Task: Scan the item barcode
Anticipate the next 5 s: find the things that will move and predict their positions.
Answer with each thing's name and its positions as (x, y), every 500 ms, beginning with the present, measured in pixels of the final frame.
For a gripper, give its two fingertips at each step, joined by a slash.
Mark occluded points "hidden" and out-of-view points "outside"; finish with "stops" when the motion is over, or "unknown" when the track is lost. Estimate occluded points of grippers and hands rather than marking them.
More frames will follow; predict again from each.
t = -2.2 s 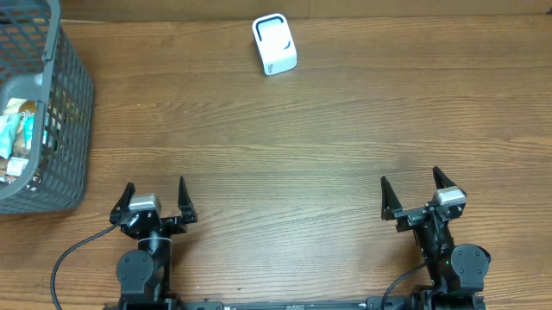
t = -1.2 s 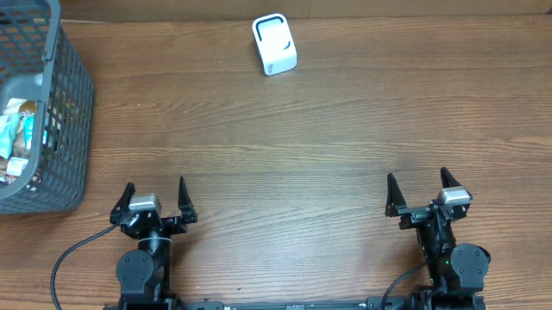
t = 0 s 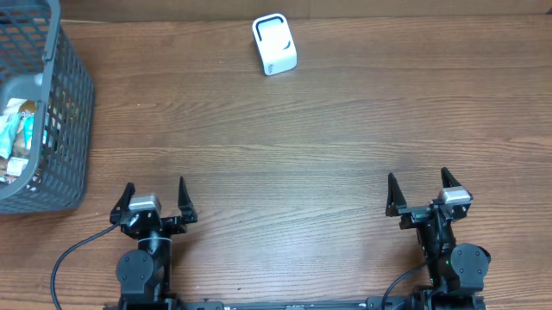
robot's left gripper: (134, 184)/(181, 178) (130, 178)/(178, 173) (0, 236)/(100, 226) outside outside outside outside/(24, 3) outside outside/(15, 118) (1, 152)/(41, 128) (24, 157)/(65, 138)

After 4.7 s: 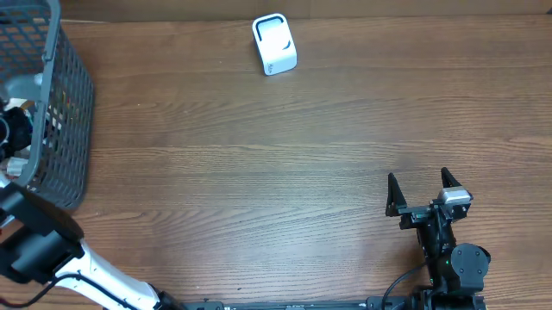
teal and white tissue pack: hidden hidden hidden hidden hidden (76, 43) (177, 70) (285, 114) (332, 144) (340, 147) (341, 147)
robot's left gripper: (17, 151)/(57, 130) (25, 158)/(65, 139) (24, 153)/(65, 135) (42, 152)/(67, 142) (7, 131)/(36, 118) outside (156, 73)/(190, 69) (271, 112)/(300, 106) (322, 146)/(348, 142) (328, 154)/(352, 150) (321, 157)/(360, 150)

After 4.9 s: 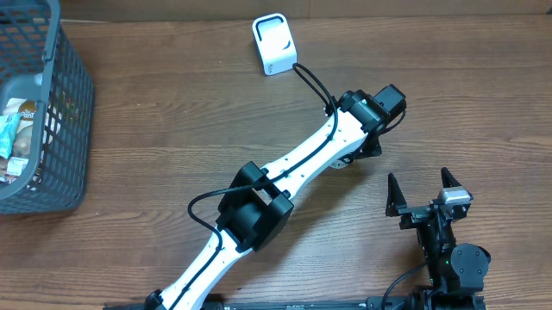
robot's left gripper: (321, 156)/(359, 149) (330, 129)/(372, 128) (224, 19)/(280, 8) outside outside outside/(38, 72) (23, 100)/(62, 85) (46, 105)/(75, 95) (46, 102)/(77, 92) (37, 88)/(74, 76) (58, 86)/(73, 80)

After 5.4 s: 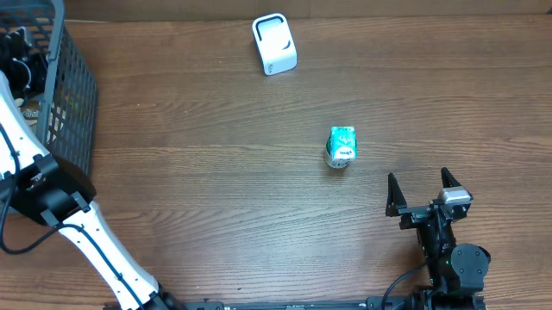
yellow bottle with silver cap: hidden hidden (107, 39) (218, 71) (282, 101) (291, 114) (288, 118) (270, 127) (274, 127) (281, 131) hidden
robot's left gripper: (53, 83)/(65, 77) outside (88, 26)/(106, 21) (217, 51)/(233, 52) (287, 79)/(302, 81) (290, 92)/(305, 94) (300, 92)/(315, 95) (259, 113)/(276, 116) (266, 119)/(281, 120) (279, 110)/(292, 110) (286, 113)/(299, 114)

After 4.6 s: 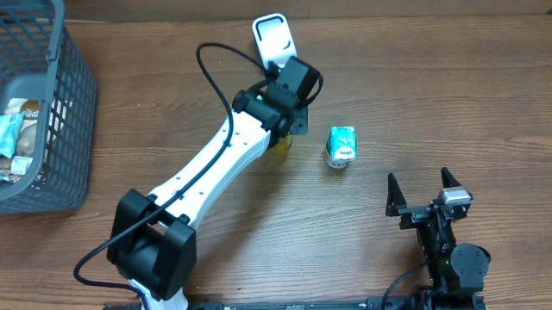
robot's left gripper: (278, 116)/(291, 115) (288, 117)/(302, 118) (277, 122)/(291, 120) (279, 125)/(292, 123) (267, 128)/(307, 123) (259, 79)/(305, 76) (99, 41)/(156, 25) outside/(7, 49) outside outside/(18, 140) outside/(21, 135)

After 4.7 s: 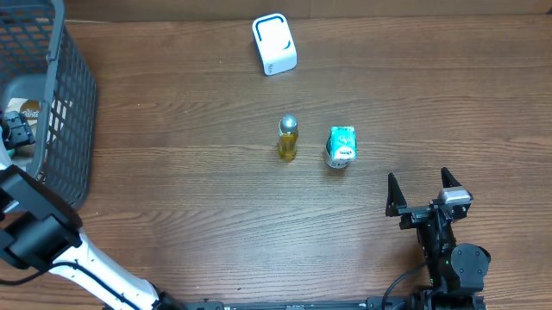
flat teal packet: (9, 135) hidden hidden hidden (89, 82) (198, 135) (244, 158) (246, 161) stops
robot's left gripper: outside/(24, 139) outside/(26, 134) (8, 138)/(10, 137) outside (100, 92)/(101, 91) (203, 140)/(204, 140) (247, 160)/(252, 159) (234, 148)/(250, 146) (233, 155)/(241, 154) (246, 164)/(246, 164) (230, 177)/(231, 177)

